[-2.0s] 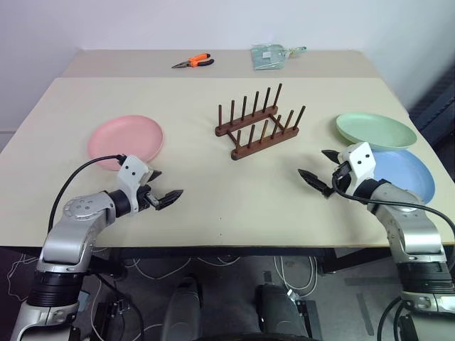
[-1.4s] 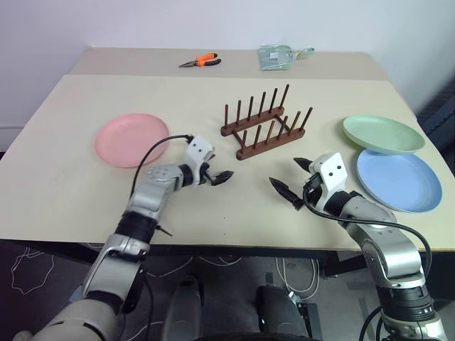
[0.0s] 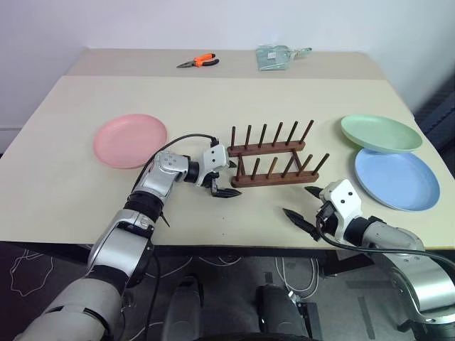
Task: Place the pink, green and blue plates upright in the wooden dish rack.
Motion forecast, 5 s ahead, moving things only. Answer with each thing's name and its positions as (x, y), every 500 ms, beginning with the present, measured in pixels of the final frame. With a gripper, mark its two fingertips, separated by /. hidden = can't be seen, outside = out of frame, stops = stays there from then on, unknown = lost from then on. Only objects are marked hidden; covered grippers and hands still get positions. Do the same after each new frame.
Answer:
wooden dish rack: (274, 158) (270, 158) (269, 144) (265, 141) (269, 141) stops
pink plate: (130, 141) (128, 143) (129, 143) (123, 146) (126, 143) (130, 142) (179, 119) (246, 80) (288, 73) (319, 80) (320, 107)
green plate: (381, 134) (375, 132) (374, 134) (368, 132) (374, 133) (376, 134) (378, 134) (379, 134) (380, 134) (378, 133) (376, 132)
blue plate: (397, 178) (392, 176) (390, 177) (385, 175) (390, 177) (393, 178) (394, 178) (395, 178) (396, 179) (394, 177) (392, 176)
left gripper: (242, 193)/(237, 166) (221, 205)/(220, 200) (237, 171)/(235, 168) (227, 168)/(225, 166) (123, 148)/(113, 142) (105, 156)/(98, 152) (145, 121)/(141, 121) (203, 67)/(200, 68) (179, 56)/(164, 59) (232, 151)/(220, 138) (247, 176)/(238, 159)
right gripper: (282, 208)/(304, 188) (304, 195)/(306, 193) (294, 173)/(297, 170) (287, 174)/(295, 174) (269, 181)/(293, 173) (266, 180)/(293, 171) (257, 153)/(275, 148) (239, 111)/(244, 114) (272, 105)/(280, 101) (311, 87)/(316, 86) (318, 95)/(323, 95)

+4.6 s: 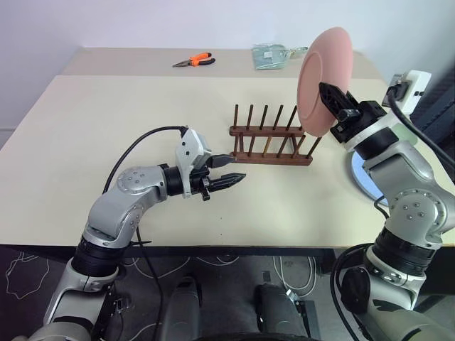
pink plate: (324, 82) (319, 114) stops
green plate: (378, 132) (376, 131) (378, 132) (373, 130) (385, 121) (425, 42) (314, 61) (292, 93) (283, 109) (281, 110) (282, 114)
left gripper: (246, 175)/(236, 158) (247, 176)/(238, 160) (246, 176)/(236, 160) (249, 176)/(240, 160) (246, 177)/(237, 161) (232, 176)/(222, 160) (207, 168)/(197, 155) (211, 171)/(201, 158) (213, 172)/(202, 159) (215, 174)/(205, 161) (221, 178)/(212, 164)
right gripper: (319, 83)/(323, 83) (318, 98)/(323, 98) (395, 67)/(433, 69) (379, 138)/(392, 122) (383, 145)/(387, 141) (398, 71)/(406, 71) (297, 95)/(303, 95) (280, 115)/(286, 115) (274, 116)/(287, 110) (335, 108)/(372, 93) (371, 155)/(395, 144)

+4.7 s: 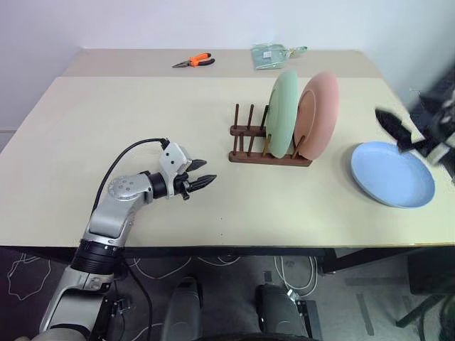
green plate: (282, 114) (282, 114) (282, 114) (279, 114) (279, 113) (284, 113) (292, 114) (293, 114) (289, 114) (284, 114) (278, 114)
blue plate: (392, 175) (392, 175) (417, 52) (308, 25) (253, 67) (245, 101) (247, 111) (247, 111) (244, 111) stops
left gripper: (217, 175)/(207, 162) (224, 179)/(215, 165) (222, 179)/(213, 164) (205, 172)/(195, 158) (194, 169)/(183, 157) (194, 169)/(184, 157) (196, 174)/(186, 162) (207, 179)/(197, 166) (224, 183)/(215, 168) (222, 182)/(213, 168) (203, 178)/(193, 164)
right gripper: (375, 109)/(419, 93) (368, 186)/(378, 178) (397, 76)/(412, 74) (306, 10)/(315, 11) (249, 45)/(254, 45) (237, 70)/(246, 71) (291, 77)/(316, 70) (319, 103)/(342, 94) (307, 143)/(311, 139) (300, 143)/(304, 139) (330, 162)/(334, 158)

